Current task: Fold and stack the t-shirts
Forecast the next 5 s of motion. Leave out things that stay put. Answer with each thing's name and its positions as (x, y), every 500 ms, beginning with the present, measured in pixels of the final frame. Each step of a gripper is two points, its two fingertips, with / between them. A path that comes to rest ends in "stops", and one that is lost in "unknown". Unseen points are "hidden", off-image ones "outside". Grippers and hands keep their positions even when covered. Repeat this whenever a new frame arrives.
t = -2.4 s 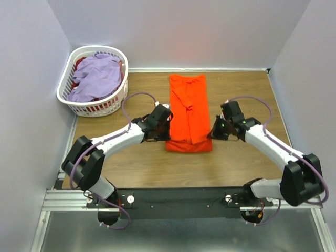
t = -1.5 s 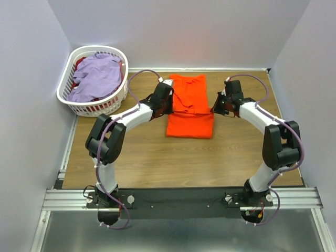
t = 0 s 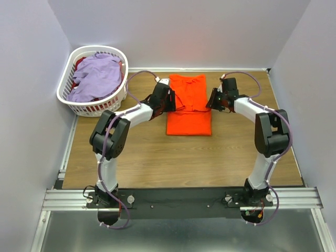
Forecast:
orange t-shirt: (189, 106) (189, 106) (189, 106) (188, 109) (186, 118) (184, 124) stops
robot's left gripper: (165, 106)/(175, 106) (181, 113)/(186, 114) (181, 128)/(185, 128) (182, 129)/(186, 130) (178, 147)/(183, 148) (167, 138)/(173, 138) (158, 140)/(164, 140) (164, 138)/(169, 138) (169, 153)/(172, 152) (160, 145)/(168, 145) (144, 143)/(159, 142)
robot's right gripper: (206, 106)/(210, 107) (196, 105)/(197, 105) (194, 115)/(195, 115) (194, 107)/(195, 107) (192, 101)/(193, 101) (170, 126)/(171, 126) (172, 112)/(173, 112) (194, 120)/(194, 121) (202, 153)/(202, 153) (209, 130)/(213, 132) (206, 147)/(215, 150)

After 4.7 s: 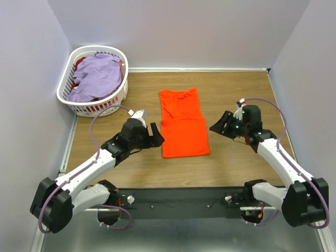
orange t-shirt: (184, 124) (184, 124) (184, 124) (184, 124) (184, 124) (184, 124) (182, 125) (181, 127) (181, 127) (181, 127) (180, 136)
robot's left gripper: (150, 140)/(164, 139) (145, 144)/(160, 143) (150, 151)/(165, 151) (154, 151)/(168, 151) (153, 150)/(168, 150) (152, 150)/(167, 150) (154, 154)/(169, 154) (153, 155)/(163, 154) (155, 156)/(164, 156) (160, 155)/(163, 155) (162, 166)/(162, 166)
robot's right gripper: (210, 129)/(218, 132) (206, 150)/(214, 152) (203, 149)/(209, 150) (205, 149)/(211, 150) (204, 150)/(210, 151) (206, 152)/(210, 152) (203, 154)/(203, 154) (198, 156)/(198, 156) (198, 156)/(198, 156) (198, 156)/(198, 156) (197, 166)/(197, 166)

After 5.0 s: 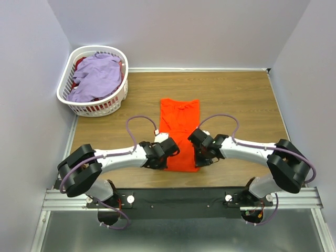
orange t-shirt: (180, 136) (180, 152) (181, 139) (181, 135) (181, 132) (181, 131) (182, 130) (182, 129) (183, 127) stops
robot's left gripper: (162, 166)/(162, 166) (165, 177)/(165, 177) (160, 144)/(160, 144) (161, 129)/(161, 129) (161, 119)/(161, 119) (161, 122)/(163, 122) (153, 116)/(164, 116) (167, 128)/(169, 128) (165, 110)/(168, 109) (165, 113)/(169, 113) (162, 113)/(168, 112)
robot's right gripper: (197, 166)/(197, 166) (202, 176)/(202, 176) (203, 140)/(203, 140) (204, 127)/(204, 127) (202, 117)/(202, 117) (201, 120)/(202, 120) (203, 109)/(209, 109) (194, 126)/(197, 126) (200, 111)/(202, 112) (192, 109)/(194, 110) (196, 109)/(199, 112)

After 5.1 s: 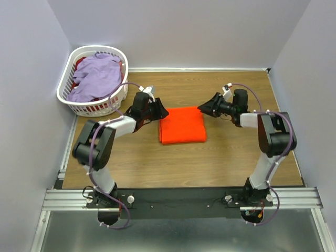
orange t-shirt: (182, 125) (182, 126) (182, 126) (182, 126) (182, 126) (180, 125) (178, 124) (186, 117) (206, 100) (234, 86) (251, 80)
robot's left gripper: (163, 114)/(169, 113) (167, 140)/(171, 140) (180, 126)/(189, 128) (199, 140)/(206, 146) (202, 139)/(208, 144) (198, 140)/(198, 140) (199, 136)/(199, 136) (199, 133)/(201, 135) (163, 93)/(178, 97) (132, 108)/(146, 109) (132, 108)/(145, 109)
robot's right gripper: (198, 108)/(200, 111) (199, 136)/(201, 139) (211, 117)/(220, 122) (228, 127)/(242, 136) (228, 130)/(242, 139) (213, 126)/(223, 134) (197, 123)/(201, 131) (192, 133)/(192, 133) (218, 106)/(218, 106) (250, 84)/(250, 84) (265, 81)/(265, 81)

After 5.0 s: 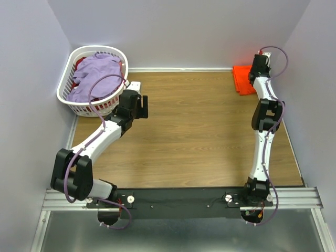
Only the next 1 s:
robot's left gripper: (132, 108)/(145, 109) (132, 106)/(145, 107) (119, 96)/(136, 96)
robot's right gripper: (265, 81)/(265, 81) (268, 77)/(279, 79) (271, 64)/(289, 72)

